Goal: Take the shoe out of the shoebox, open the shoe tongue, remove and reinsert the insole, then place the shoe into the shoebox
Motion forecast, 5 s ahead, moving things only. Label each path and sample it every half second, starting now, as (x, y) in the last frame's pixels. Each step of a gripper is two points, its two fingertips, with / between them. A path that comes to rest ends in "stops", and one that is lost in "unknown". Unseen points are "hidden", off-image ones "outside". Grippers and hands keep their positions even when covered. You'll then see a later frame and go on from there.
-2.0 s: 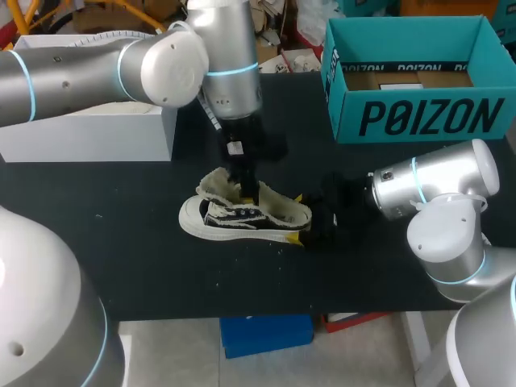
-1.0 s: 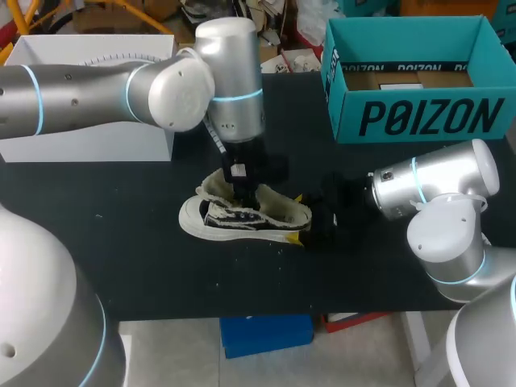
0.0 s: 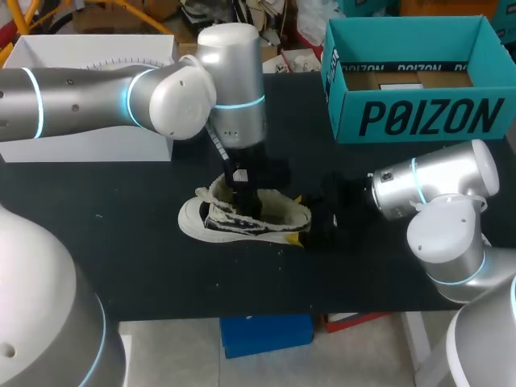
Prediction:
robot's left gripper: (256, 228)/(253, 236) (252, 224)/(249, 234) (245, 223)/(244, 234) (244, 209)/(243, 221) (244, 210)/(243, 215) (248, 217)/(248, 217) (247, 213)/(247, 213) (250, 206)/(250, 206) (246, 202)/(246, 202) (253, 198)/(253, 198) (253, 200)/(253, 200)

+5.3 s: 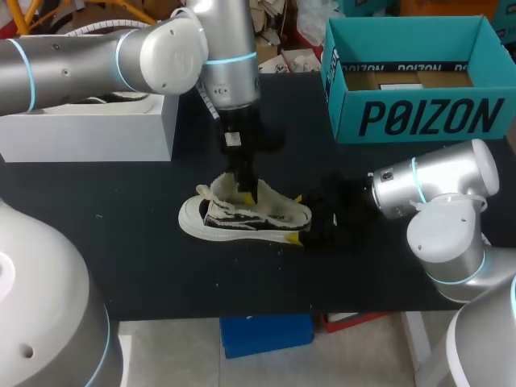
robot's left gripper: (252, 204)/(252, 204) (253, 221)/(253, 221) (253, 231)/(253, 231) (256, 236)/(256, 236) (256, 235)/(256, 235) (256, 231)/(254, 236) (255, 227)/(253, 236) (249, 227)/(249, 235) (246, 227)/(245, 233) (247, 222)/(247, 229) (246, 224)/(246, 226)

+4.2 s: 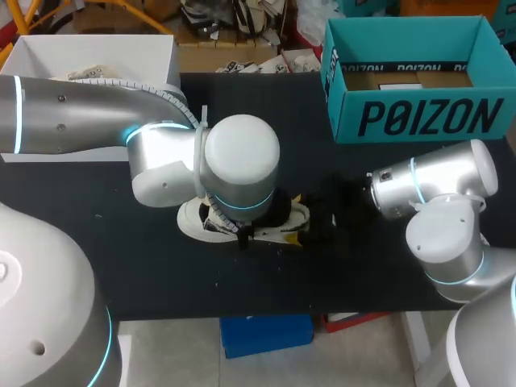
robot's left gripper: (246, 225)/(246, 231) (247, 221)/(247, 229) (246, 226)/(246, 227) (248, 229)/(248, 230) (249, 229)/(249, 230) (250, 227)/(250, 228) (248, 221)/(248, 222) (248, 219)/(248, 220) (257, 217)/(257, 223) (261, 219)/(258, 234) (272, 217)/(269, 230)

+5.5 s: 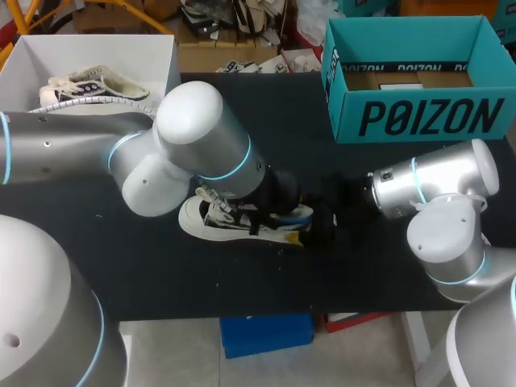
blue insole: (254, 215) (256, 212) (258, 210) (272, 182) (278, 166) (282, 139) (291, 97) (302, 68) (312, 54) stops
robot's left gripper: (282, 216)/(279, 229) (286, 222)/(286, 225) (283, 210)/(282, 213) (289, 169)/(288, 172) (290, 148)/(289, 151) (291, 134)/(290, 137) (294, 67)/(293, 68) (301, 27)/(300, 28) (309, 13)/(308, 15) stops
robot's right gripper: (285, 237)/(289, 211) (285, 237)/(289, 211) (285, 237)/(289, 211) (285, 237)/(289, 211) (285, 237)/(289, 211) (285, 237)/(289, 211) (285, 237)/(289, 211) (285, 237)/(289, 211) (285, 237)/(289, 211) (290, 234)/(292, 201) (293, 219)/(293, 187)

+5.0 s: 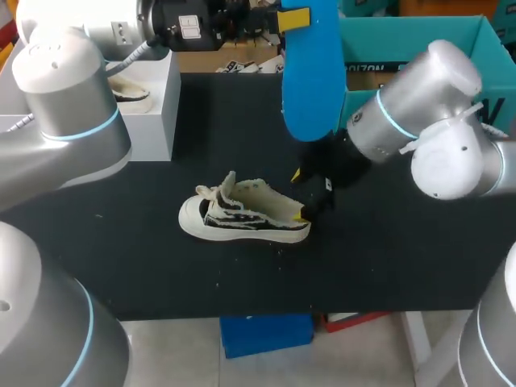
robot's right gripper: (293, 219)/(293, 187) (289, 224)/(290, 192) (286, 228)/(288, 197) (279, 230)/(282, 199) (276, 230)/(279, 199) (279, 229)/(281, 197) (282, 232)/(285, 199) (282, 233)/(287, 202) (282, 238)/(287, 207) (292, 237)/(295, 206) (303, 224)/(305, 193)

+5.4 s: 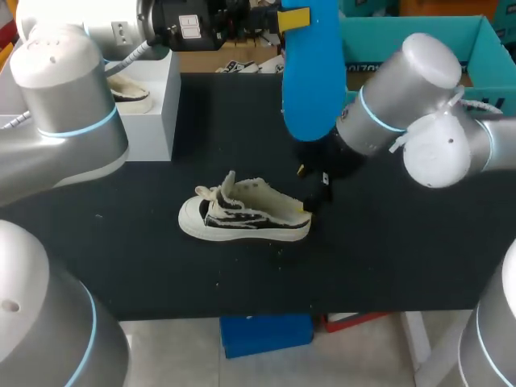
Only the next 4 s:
black and white canvas shoe: (244, 213) (244, 213) (244, 213) (245, 212) (246, 210) (257, 192) (268, 174) (265, 174) (259, 183)
robot's right gripper: (298, 211)/(300, 179) (279, 209)/(281, 176) (262, 209)/(263, 177) (253, 206)/(254, 188) (255, 198)/(255, 197) (260, 174)/(261, 174) (282, 159)/(283, 159) (285, 166)/(286, 166) (277, 178)/(277, 178)

